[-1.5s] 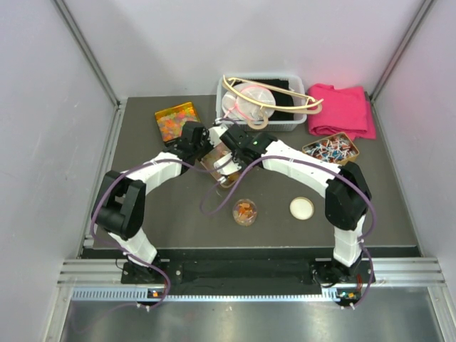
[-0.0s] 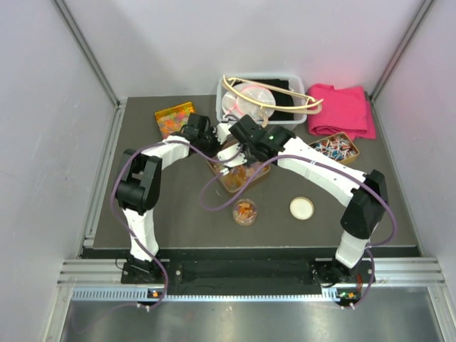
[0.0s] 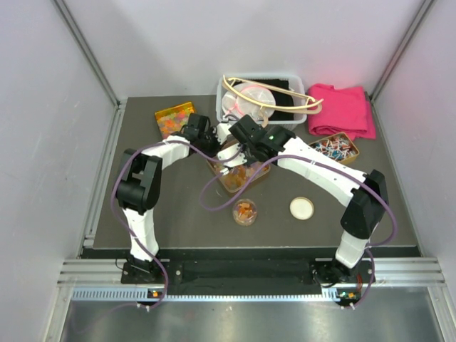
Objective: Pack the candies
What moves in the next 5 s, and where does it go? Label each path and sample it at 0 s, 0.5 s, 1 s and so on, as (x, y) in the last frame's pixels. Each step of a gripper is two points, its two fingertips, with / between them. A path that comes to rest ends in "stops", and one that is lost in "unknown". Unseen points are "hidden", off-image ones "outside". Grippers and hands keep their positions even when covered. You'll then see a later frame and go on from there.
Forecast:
brown tray of gummy candies: (238, 165) (234, 160) (231, 155) (229, 155) (228, 156) (228, 156) (229, 157) (231, 156) (233, 157) (234, 159) (235, 161)
clear plastic scoop: hidden hidden hidden hidden (241, 152) (242, 152) (251, 148) (254, 151) hidden hidden hidden
robot's left gripper: (219, 152)/(220, 154) (218, 155)/(218, 155) (212, 142)/(212, 142) (211, 140)/(211, 140) (209, 141)/(209, 141) (209, 142)/(209, 142) (209, 143)/(209, 143) (210, 143)/(210, 143) (213, 144)/(213, 144) stops
robot's right gripper: (263, 144)/(261, 139) (263, 144)/(261, 139) (263, 147)/(260, 142) (258, 148)/(255, 144) (264, 152)/(260, 148) (263, 152)/(260, 148) (264, 151)/(260, 147) (263, 154)/(260, 150) (262, 162)/(259, 158) (260, 165)/(257, 160) (254, 171)/(252, 166)

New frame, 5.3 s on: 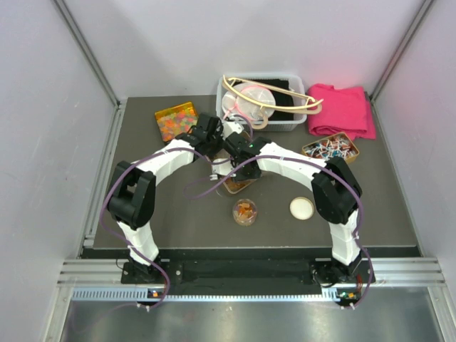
clear plastic scoop: hidden hidden hidden hidden hidden hidden hidden (286, 190) (280, 184) (278, 181) hidden
robot's left gripper: (216, 148)/(216, 148) (214, 148)/(214, 148) (211, 146)/(211, 146) (213, 144)/(213, 144) (214, 147)/(214, 147) (216, 149)/(217, 149) (211, 145)/(219, 152) (204, 132)/(218, 144) (189, 132)/(205, 143) (184, 135)/(200, 145) (179, 134)/(198, 145)
robot's right gripper: (254, 176)/(253, 171) (250, 177)/(250, 171) (245, 172)/(245, 166) (254, 162)/(254, 156) (269, 166)/(269, 160) (285, 179)/(283, 173) (291, 194)/(289, 188) (286, 193)/(283, 188) (281, 184)/(278, 179) (280, 181)/(276, 176) (280, 179)/(276, 175)

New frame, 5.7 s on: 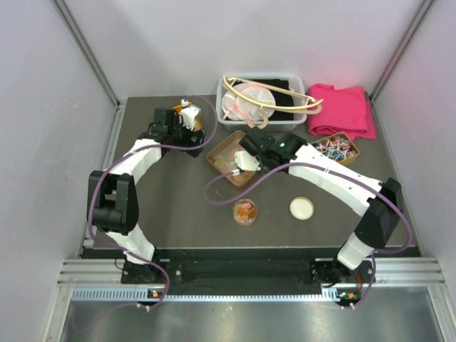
brown tray of gummy candies: (239, 158) (239, 158) (239, 158) (239, 158) (239, 158) (239, 158) (239, 158) (230, 162) (221, 166) (212, 170) (192, 171)
robot's left gripper: (184, 139)/(202, 149) (184, 139)/(202, 149) (185, 141)/(202, 152) (189, 146)/(206, 157) (199, 149)/(215, 162) (204, 150)/(219, 164) (203, 145)/(219, 159) (210, 150)/(215, 155) (204, 161)/(205, 162) (181, 168)/(182, 169) (162, 174)/(162, 175)
robot's right gripper: (287, 159)/(286, 153) (317, 162)/(320, 157) (362, 196)/(367, 193) (362, 203)/(367, 201) (361, 195)/(367, 193) (354, 197)/(370, 191) (350, 180)/(368, 172) (333, 178)/(350, 169) (321, 190)/(334, 177) (313, 212)/(320, 198) (305, 213)/(309, 201)

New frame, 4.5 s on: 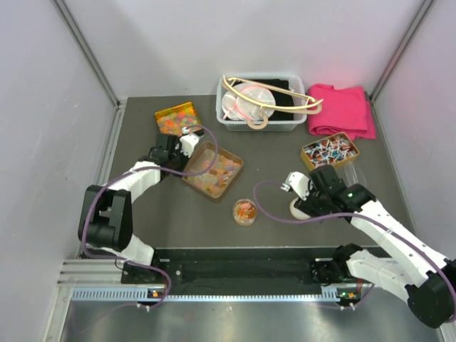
brown tray of gummy candies: (212, 170) (192, 171) (176, 170) stops
small clear candy jar: (244, 212) (244, 212) (244, 212) (244, 209) (244, 203) (244, 196) (244, 187) (244, 176) stops
robot's left gripper: (181, 168)/(182, 169) (162, 174)/(162, 175) (141, 175)/(154, 179) (141, 172)/(163, 178) (142, 171)/(164, 178) (144, 169)/(165, 176) (144, 164)/(166, 171) (152, 156)/(173, 165) (203, 145)/(217, 163) (215, 147)/(228, 166) (214, 144)/(227, 163)
robot's right gripper: (313, 212)/(320, 198) (305, 213)/(309, 201) (278, 219)/(281, 193) (251, 222)/(250, 196) (244, 221)/(244, 195) (242, 210)/(242, 185) (247, 189)/(250, 165) (255, 185)/(259, 160) (297, 214)/(301, 197) (297, 219)/(300, 208) (298, 214)/(298, 214)

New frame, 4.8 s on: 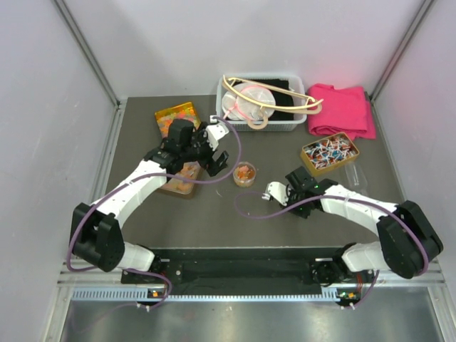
round gold and white jar lid: hidden hidden (265, 187) (256, 188) (253, 193) (254, 192) (256, 191) (259, 181) (258, 164) (257, 142) (247, 114)
robot's left gripper: (215, 145)/(228, 165) (213, 144)/(226, 163) (230, 156)/(233, 180) (241, 165)/(237, 188) (253, 181)/(249, 192) (253, 191)/(251, 194) (253, 191)/(252, 194) (256, 185)/(255, 187) (257, 169)/(258, 171) (256, 143)/(257, 144) (245, 116)/(247, 117)
robot's right gripper: (297, 212)/(298, 212) (283, 204)/(283, 204) (272, 192)/(272, 192) (263, 189)/(263, 189) (257, 198)/(256, 198) (259, 191)/(259, 190) (269, 195)/(267, 179) (280, 187)/(291, 164) (280, 184)/(292, 158) (273, 168)/(283, 137) (272, 153)/(284, 122)

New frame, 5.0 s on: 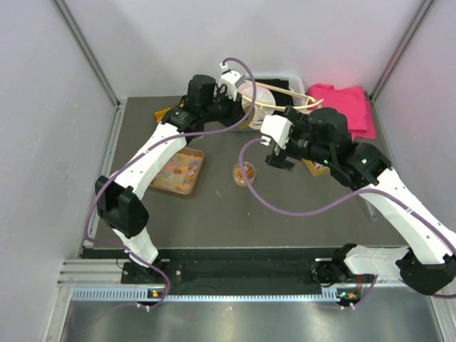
round gold and white jar lid: (247, 114) (216, 102) (205, 101) (226, 118) (241, 137) (243, 142) (244, 145) (244, 145) hidden hidden hidden
robot's left gripper: (245, 116)/(247, 117) (225, 121)/(227, 122) (198, 94)/(201, 95) (231, 113)/(232, 113) (248, 132)/(248, 132) (249, 136)/(250, 136) (253, 140)/(253, 140) (253, 139)/(253, 140) (253, 139)/(253, 140) (253, 139)/(254, 141) (239, 128)/(244, 134)
robot's right gripper: (272, 153)/(284, 122) (269, 152)/(282, 122) (266, 147)/(281, 117) (257, 151)/(270, 121) (250, 157)/(260, 128) (248, 155)/(259, 126) (247, 154)/(258, 125) (247, 153)/(258, 124) (248, 152)/(257, 127) (248, 152)/(257, 126) (253, 154)/(262, 129)

